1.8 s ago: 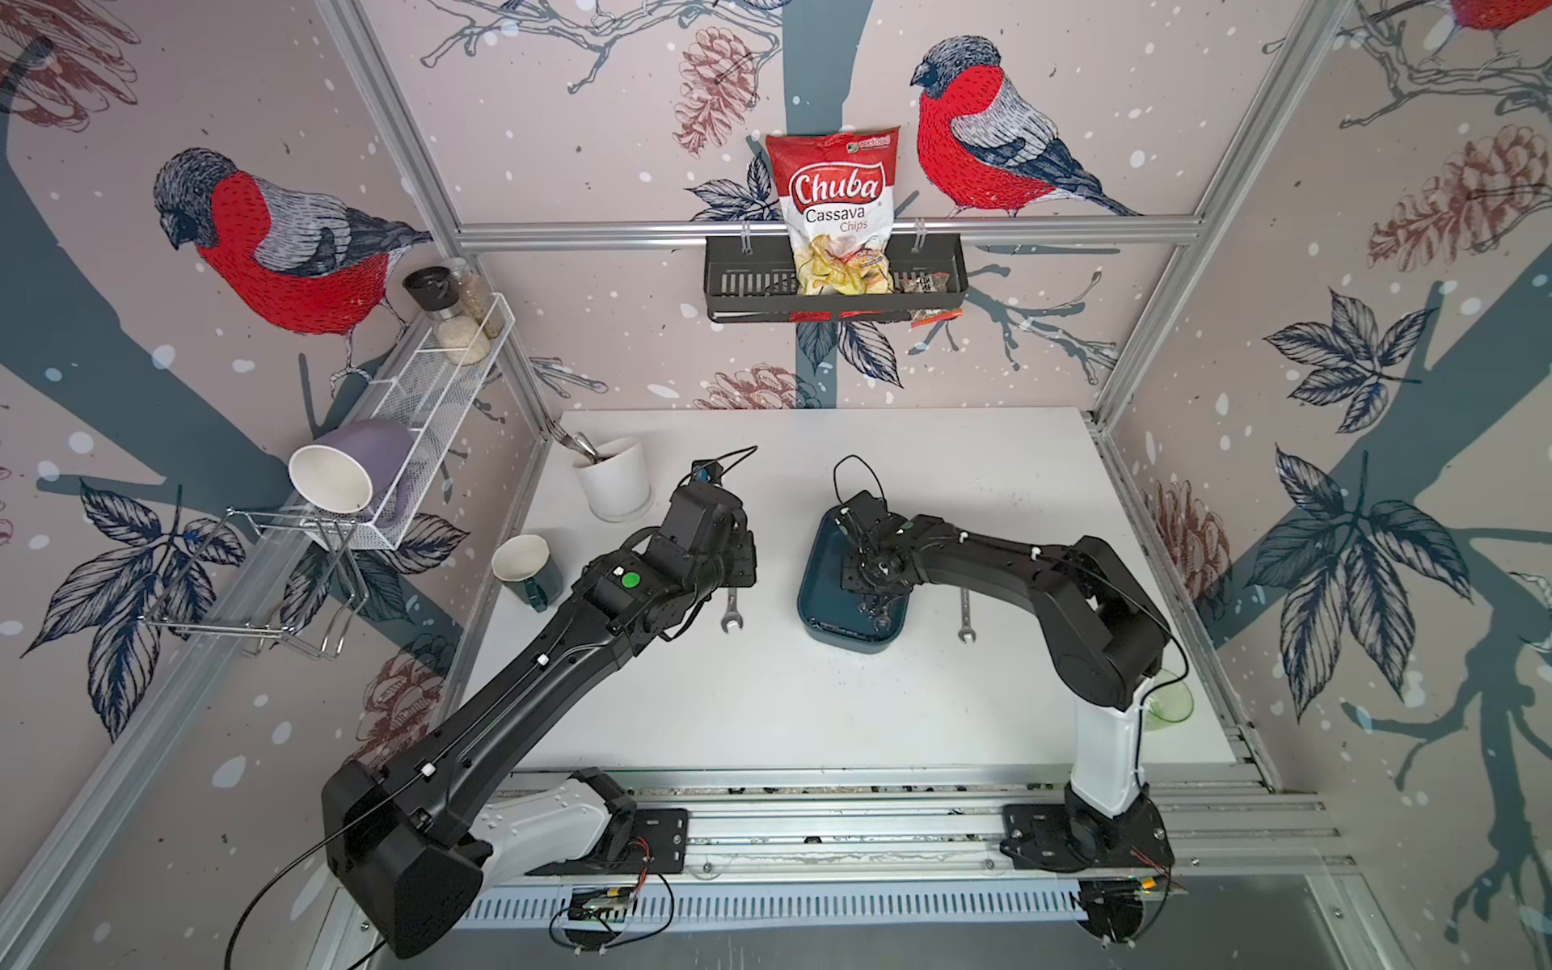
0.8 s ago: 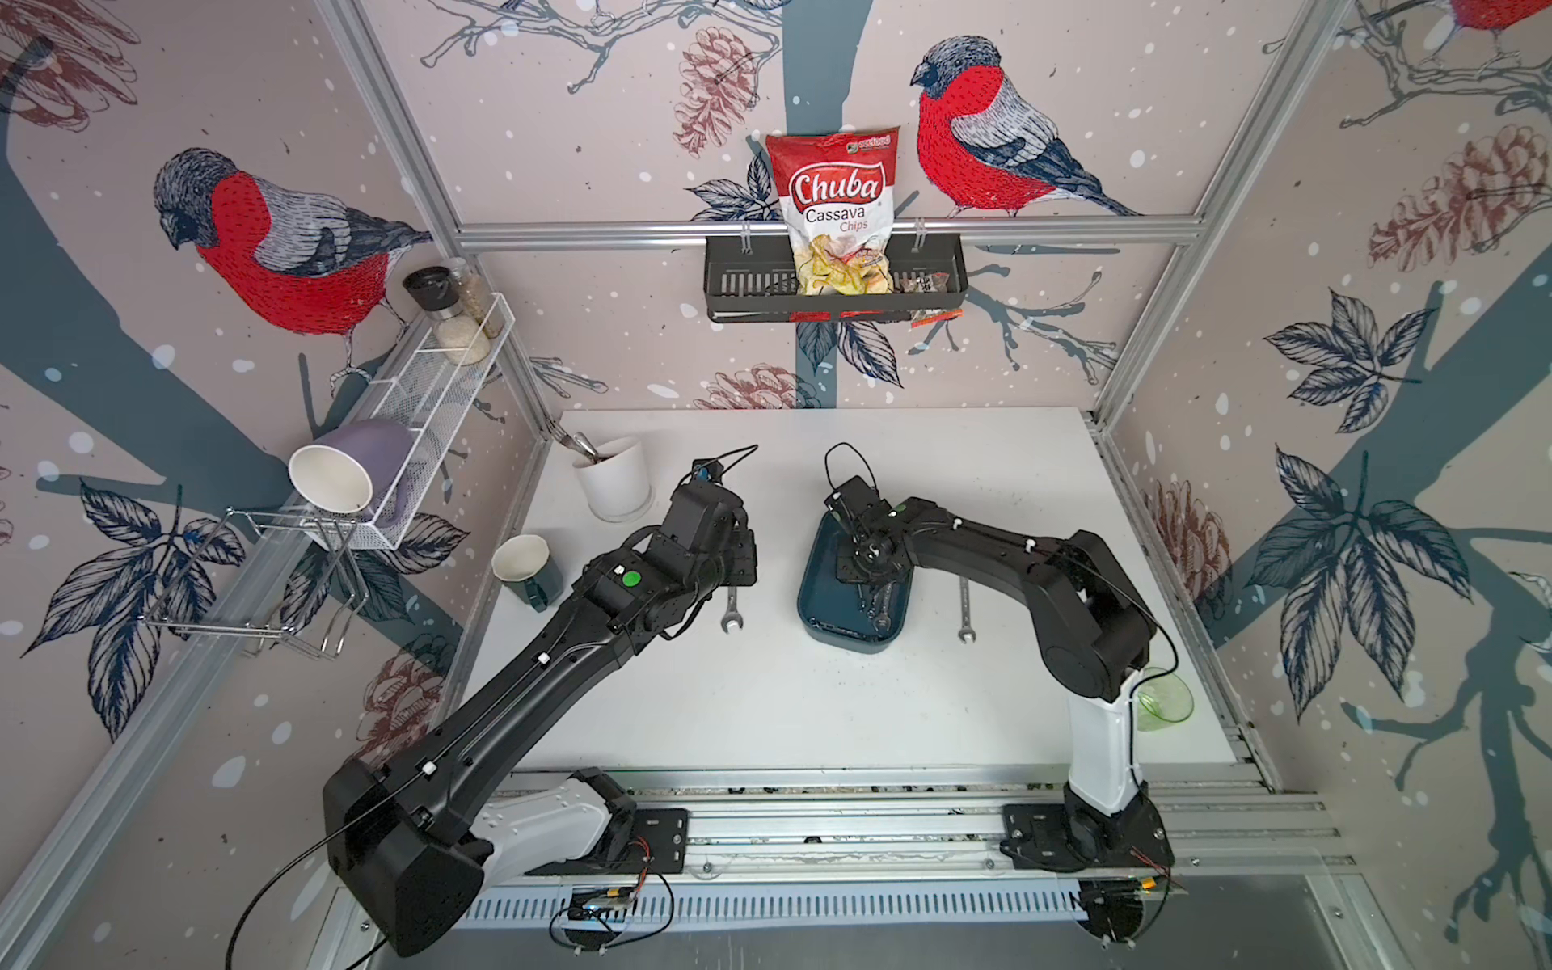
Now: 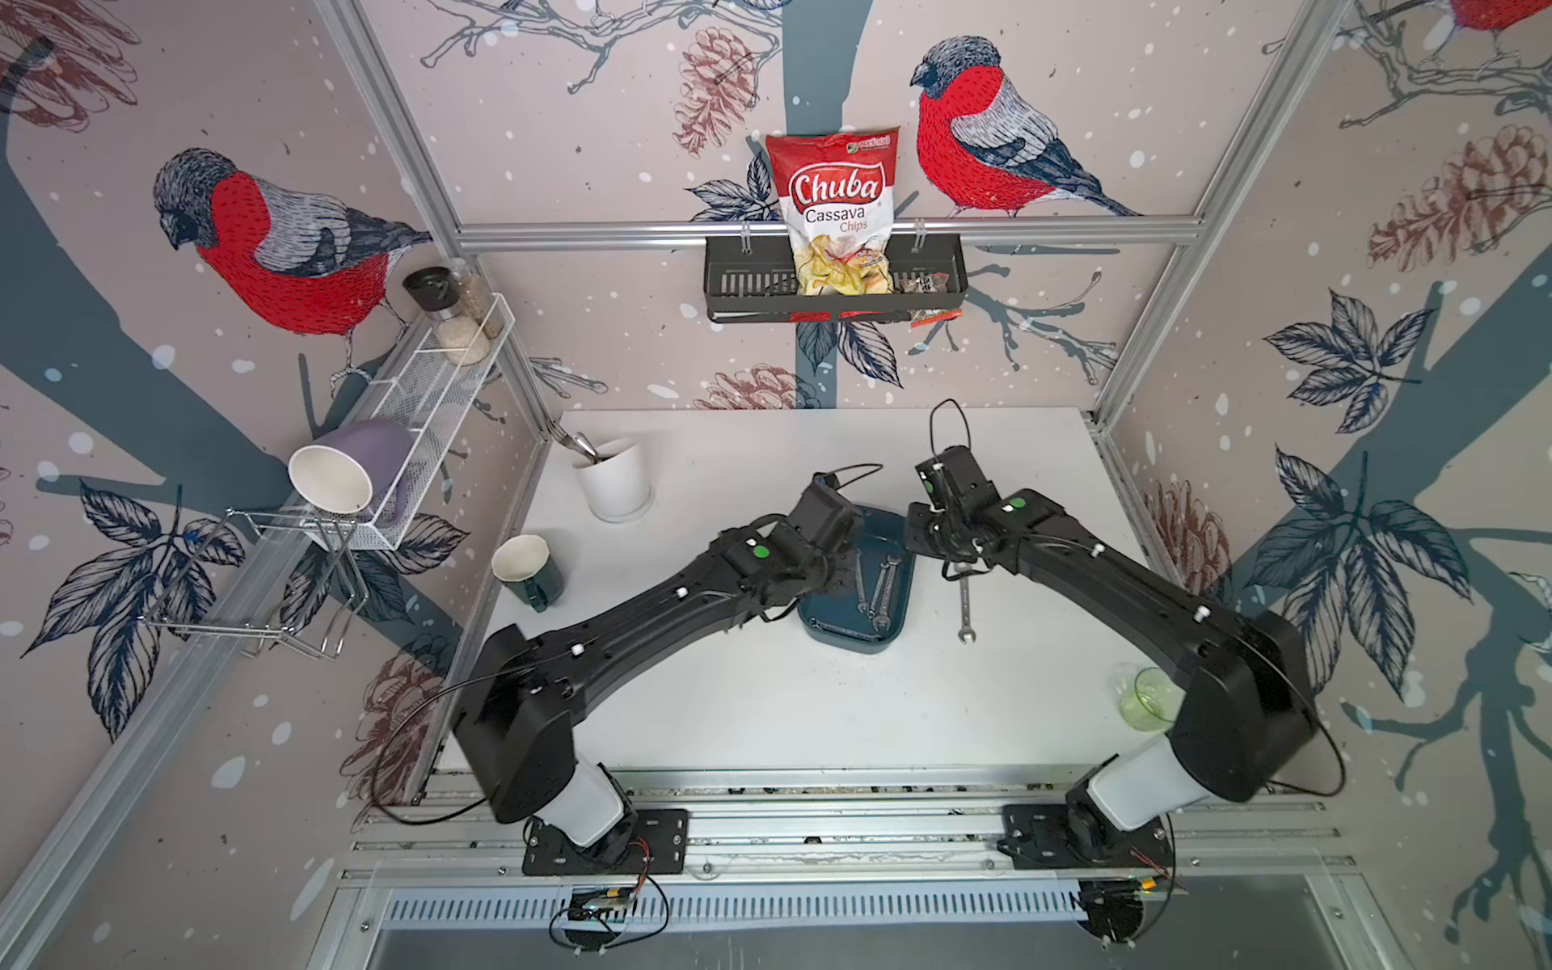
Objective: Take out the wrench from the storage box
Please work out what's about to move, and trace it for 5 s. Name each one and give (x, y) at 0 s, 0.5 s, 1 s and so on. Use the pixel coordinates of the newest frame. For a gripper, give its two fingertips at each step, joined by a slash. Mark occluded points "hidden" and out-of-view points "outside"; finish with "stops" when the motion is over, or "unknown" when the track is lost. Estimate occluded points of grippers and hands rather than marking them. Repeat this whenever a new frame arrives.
slim silver wrench: (861, 584) hidden hidden (853, 579) (839, 565) (796, 557) (766, 573) (757, 597) stops
robot's left gripper: (828, 558)/(846, 561) (859, 581)/(875, 585) (852, 582)/(868, 585) (851, 568)/(856, 569) (845, 559)/(850, 560) (833, 536)/(838, 537) (751, 571)/(756, 571) (757, 586)/(762, 586) (734, 566)/(754, 564) stops
robot's right gripper: (908, 533)/(926, 536) (980, 560)/(1003, 569) (989, 567)/(1012, 576) (994, 567)/(1017, 576) (993, 567)/(1016, 576) (995, 566)/(1017, 575) (952, 550)/(975, 558) (860, 562)/(884, 567) (842, 563)/(872, 569) (844, 577)/(876, 586) (851, 578)/(889, 588)

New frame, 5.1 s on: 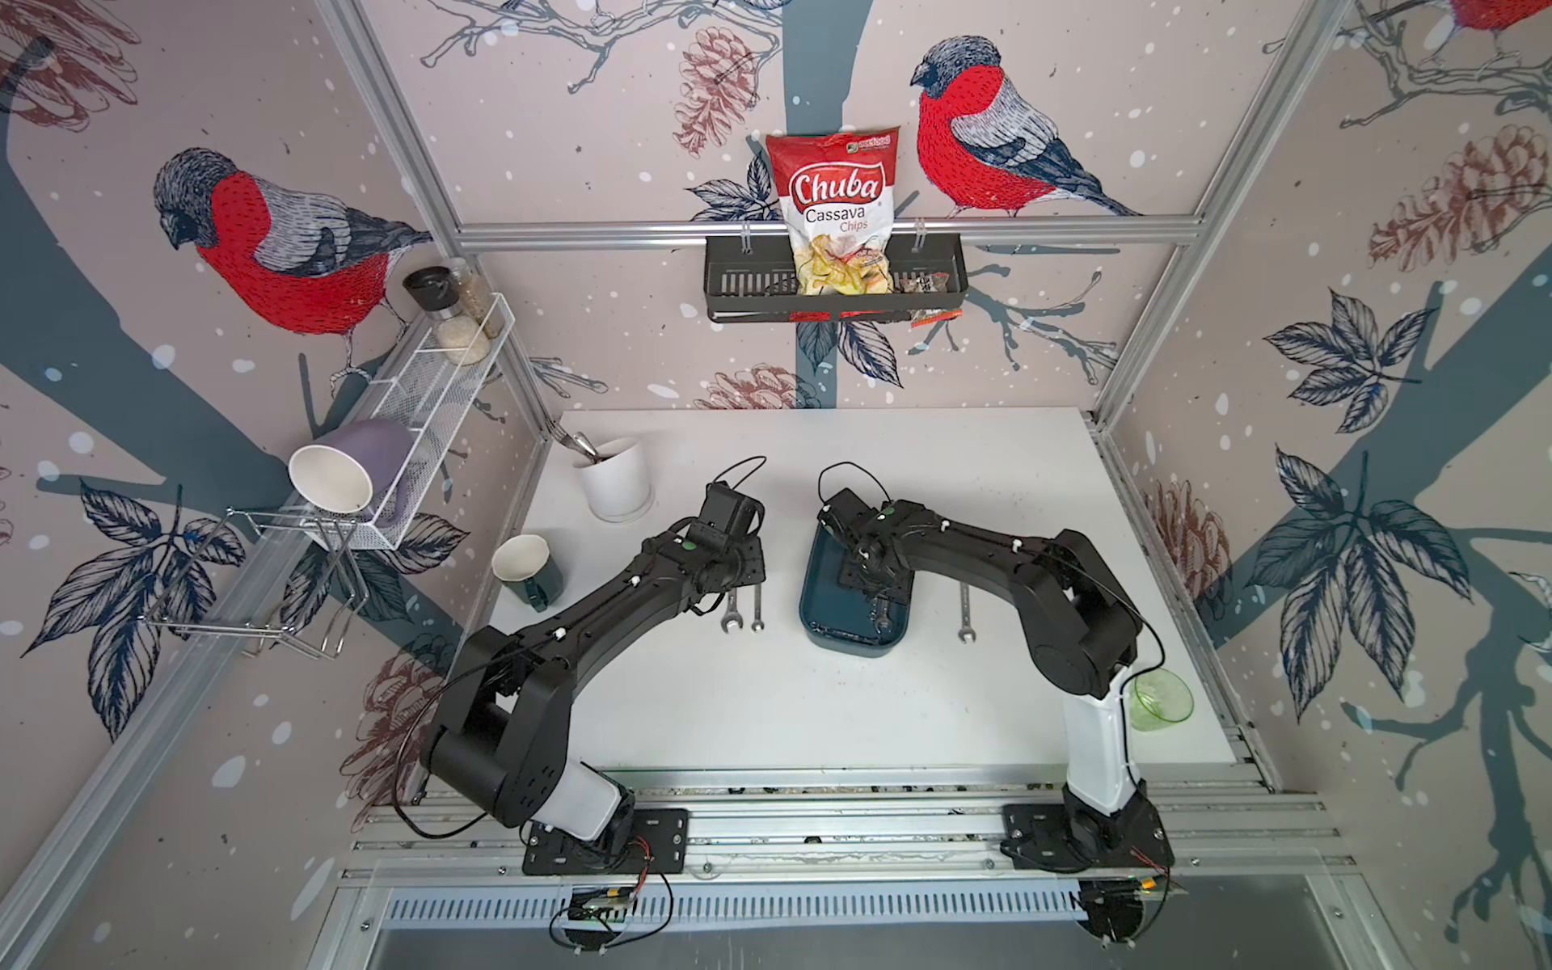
small silver wrench: (885, 594) (851, 584) stops
robot's right gripper: (854, 581)/(893, 590) (827, 573)/(864, 581) (845, 580)/(874, 585) (856, 581)/(873, 584) (860, 574)/(864, 575) (872, 564)/(873, 564) (871, 574)/(885, 576) (866, 583)/(887, 587) (865, 587)/(878, 589) (869, 587)/(876, 587) (873, 555)/(877, 556)

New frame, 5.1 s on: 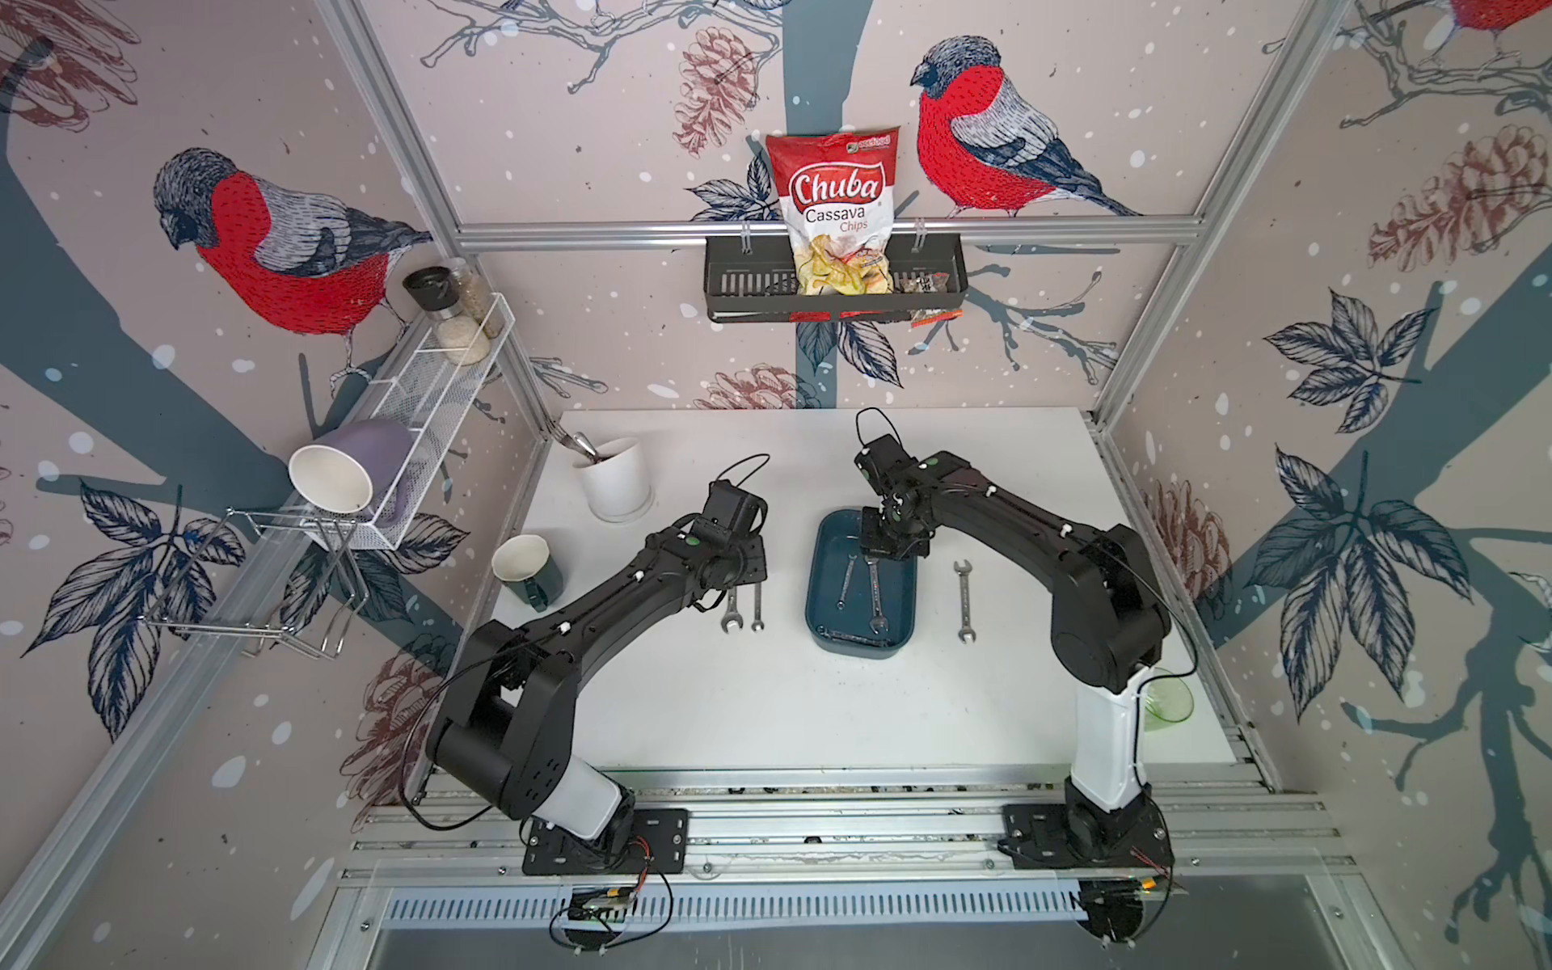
large silver wrench: (875, 597) (875, 597) (875, 597) (874, 589) (864, 577) (828, 569) (774, 569) (778, 594) stops
robot's left gripper: (734, 561)/(755, 559) (843, 555)/(865, 559) (870, 582)/(889, 587) (873, 580)/(879, 581) (861, 572)/(867, 573) (843, 537)/(849, 538) (770, 556)/(776, 556) (774, 582)/(781, 582) (761, 566)/(781, 564) (738, 542)/(762, 539) (735, 541)/(759, 538)
robot's right gripper: (875, 554)/(880, 555) (930, 534)/(951, 541) (1003, 557)/(1027, 570) (1006, 564)/(1029, 577) (1006, 563)/(1029, 576) (1005, 563)/(1028, 576) (990, 560)/(1012, 571) (897, 547)/(921, 555) (841, 562)/(867, 569) (836, 582)/(856, 586) (844, 580)/(849, 581)

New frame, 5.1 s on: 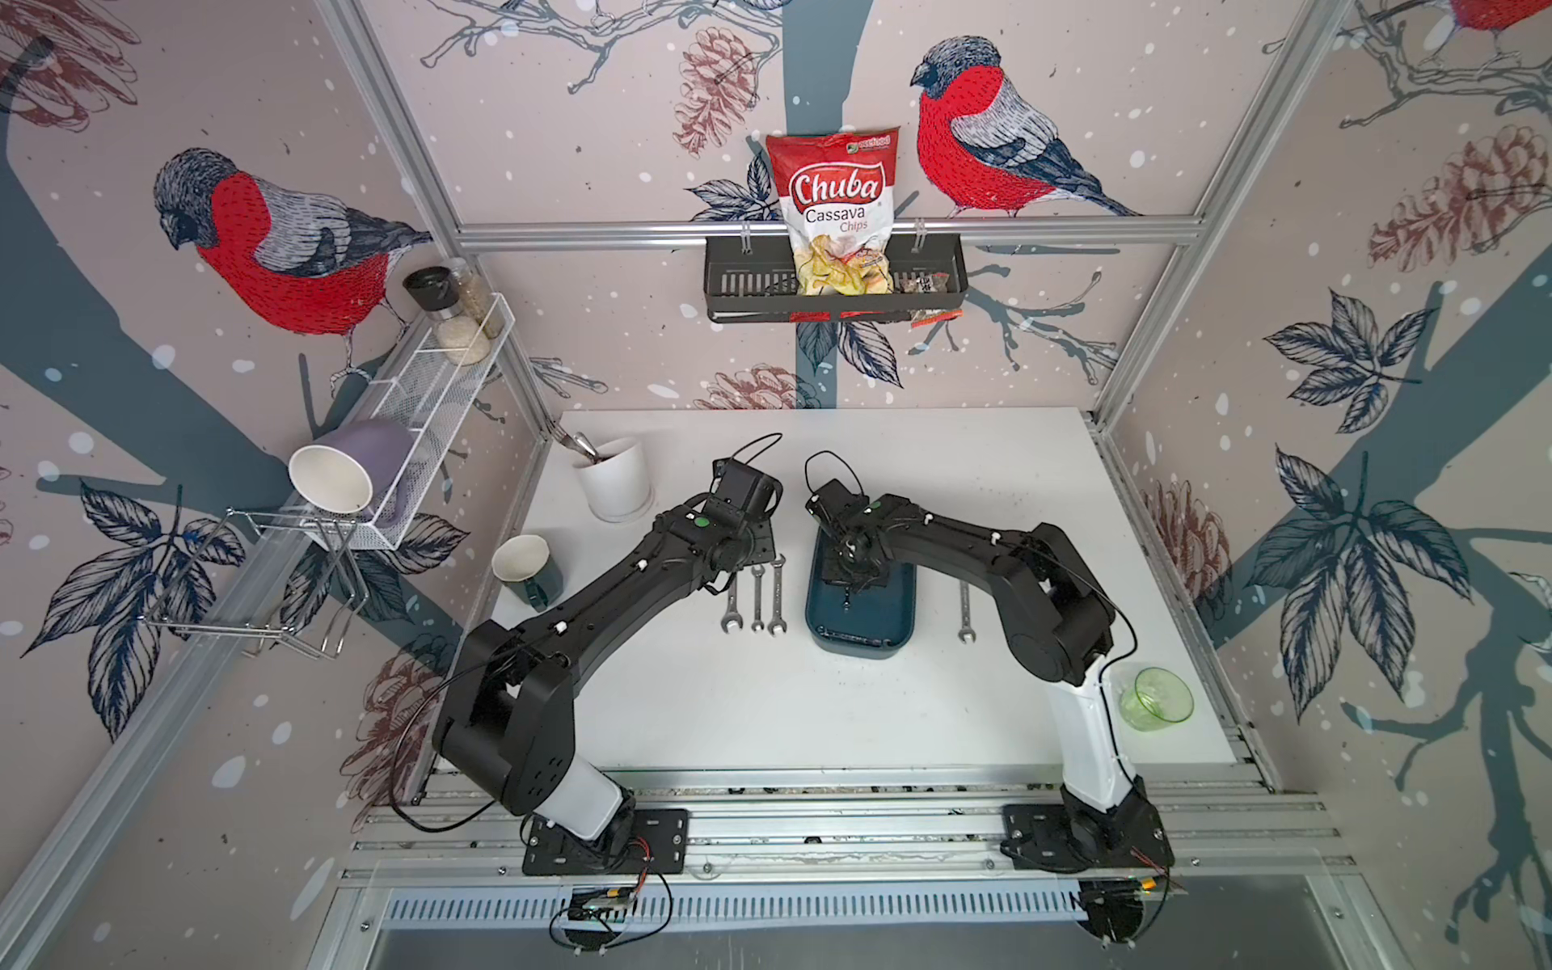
small silver wrench: (849, 584) (871, 584) (892, 584) (892, 584) (892, 584) (895, 587) hidden hidden (880, 585) (885, 587) (899, 579)
robot's right gripper: (845, 580)/(850, 581) (860, 573)/(862, 573) (916, 557)/(919, 558) (876, 563)/(886, 565) (854, 574)/(892, 580) (855, 580)/(899, 591) (834, 573)/(872, 581) (867, 573)/(894, 580) (875, 576)/(880, 577) (880, 578)/(881, 578) (891, 556)/(892, 556)

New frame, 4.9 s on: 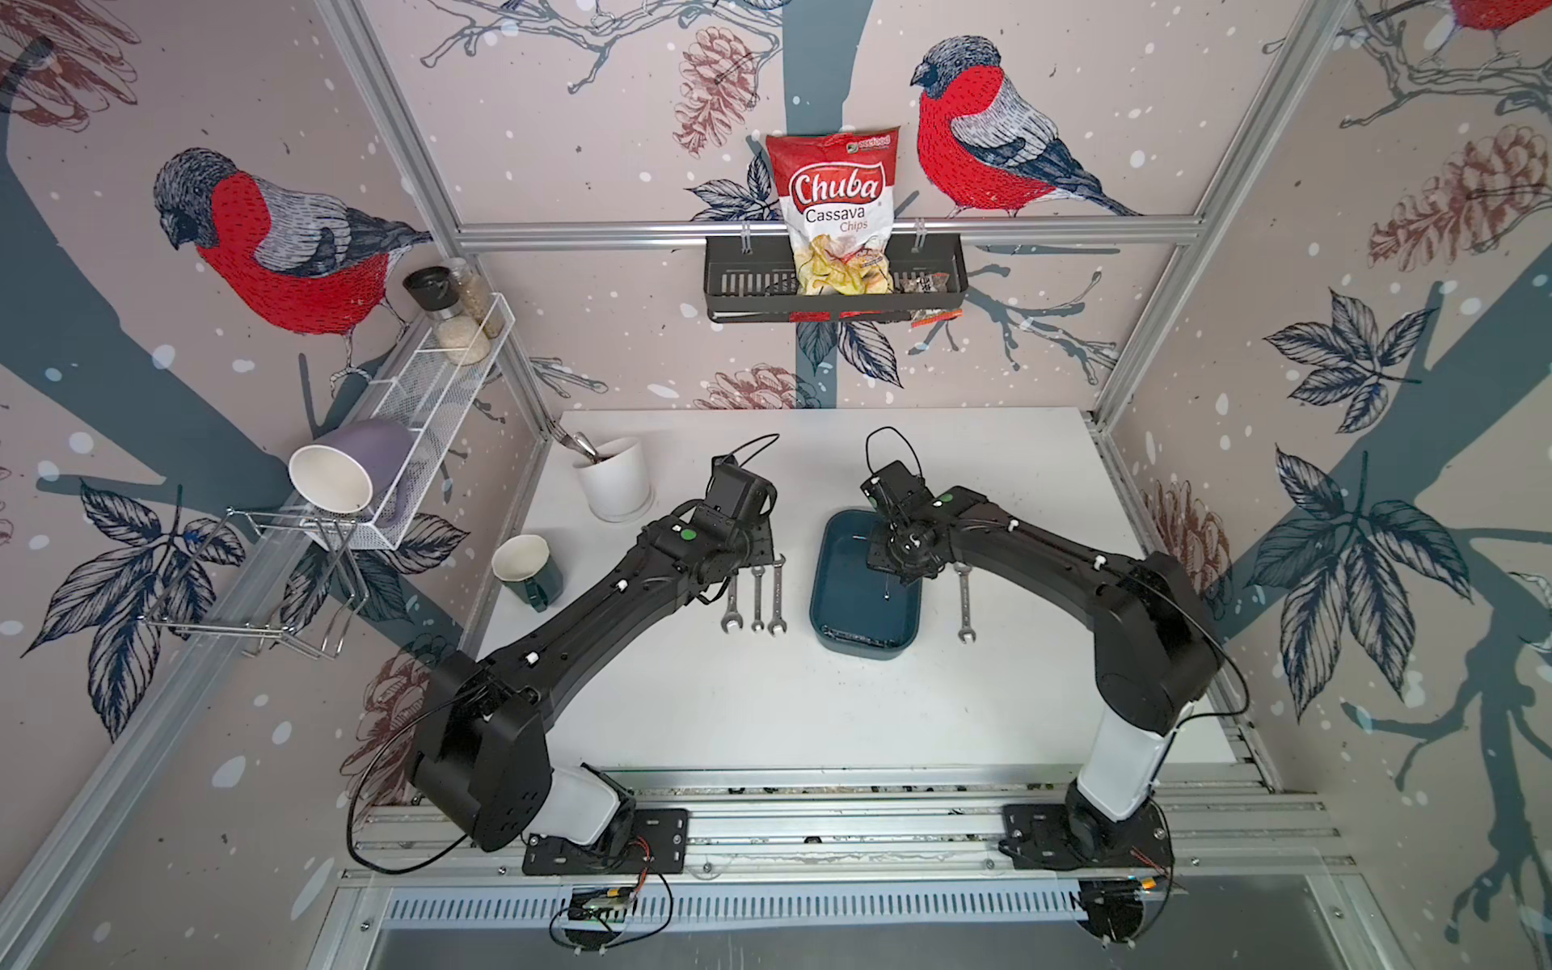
teal storage box: (866, 582) (866, 582) (866, 582) (866, 582) (866, 587) (864, 622) (863, 647) (865, 633) (875, 606) stops
small silver wrench: (892, 575) (927, 594) (951, 610) stops
thin silver wrench: (856, 638) (856, 638) (856, 638) (856, 638) (857, 640) (863, 656) (871, 660) (883, 615) (883, 575) stops
robot's left gripper: (736, 536)/(760, 534) (735, 536)/(760, 534) (746, 541)/(770, 539) (800, 550)/(824, 553) (816, 575)/(819, 576) (806, 586)/(809, 587) (817, 625)/(821, 625) (815, 623)/(818, 623) (822, 605)/(826, 605) (791, 582)/(815, 580) (766, 586)/(790, 584)
robot's right gripper: (887, 561)/(889, 561) (956, 560)/(957, 560) (950, 602)/(952, 603) (928, 586)/(951, 592) (940, 570)/(966, 578) (953, 566)/(979, 575) (906, 580)/(930, 589) (900, 581)/(925, 589) (896, 575)/(921, 581) (852, 569)/(877, 565) (850, 579)/(878, 568)

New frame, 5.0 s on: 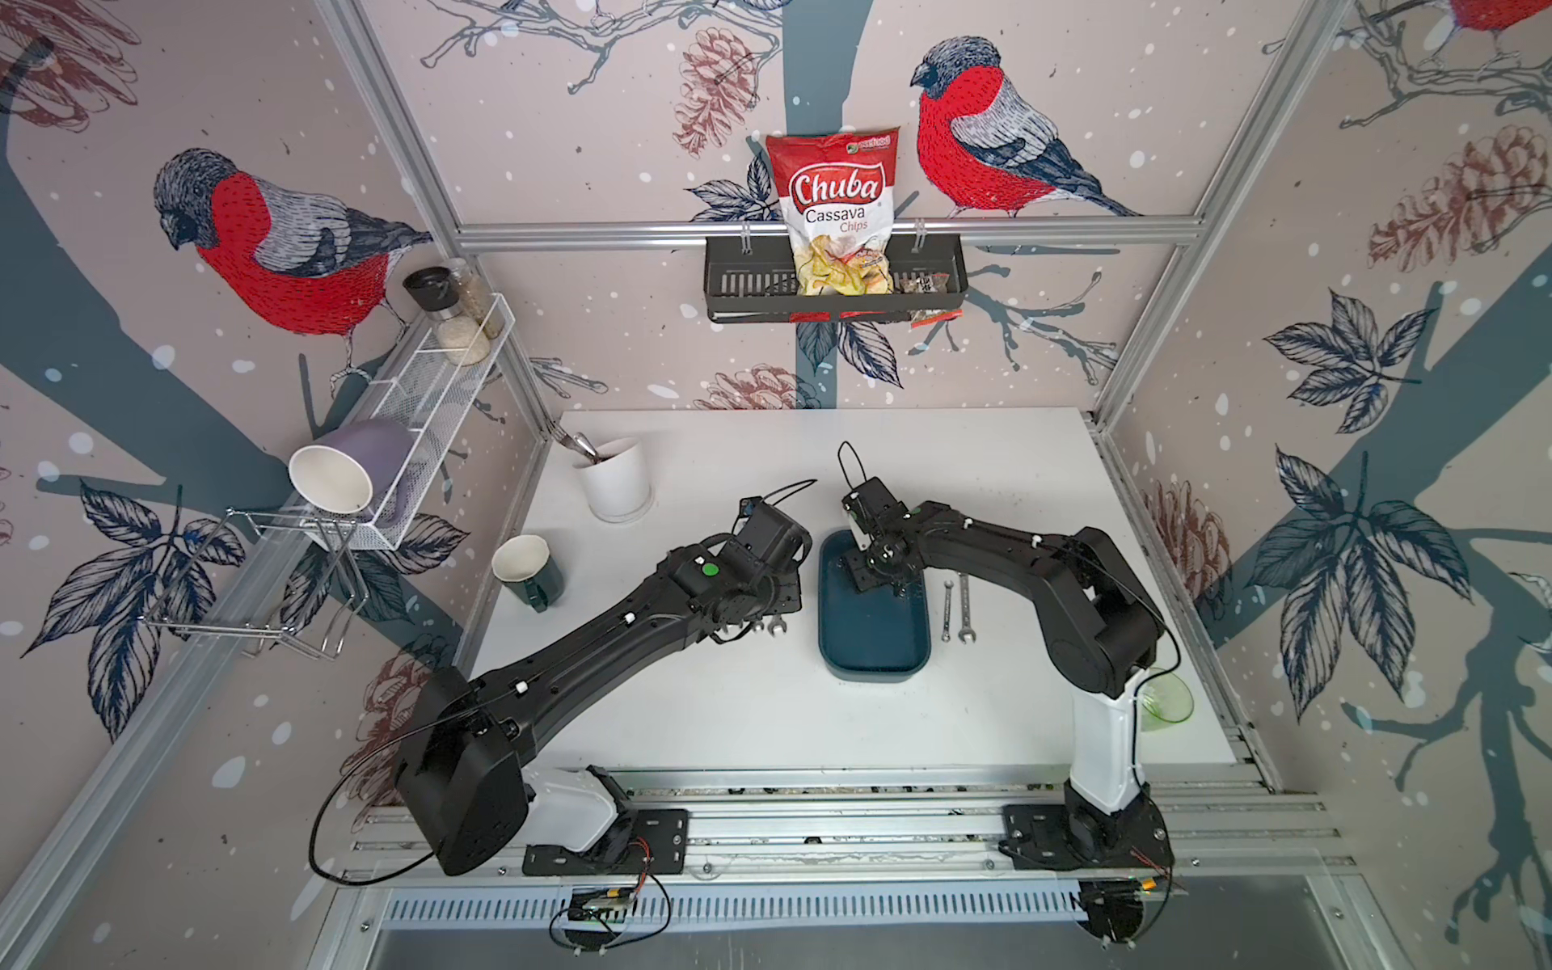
robot's right gripper: (850, 579)/(878, 568) (853, 585)/(872, 577) (854, 587)/(866, 581) (848, 588)/(866, 580) (858, 590)/(861, 589) (883, 559)/(886, 558) (873, 587)/(876, 586) (871, 586)/(873, 586) (873, 585)/(880, 584) (872, 583)/(873, 583) (883, 560)/(885, 560)

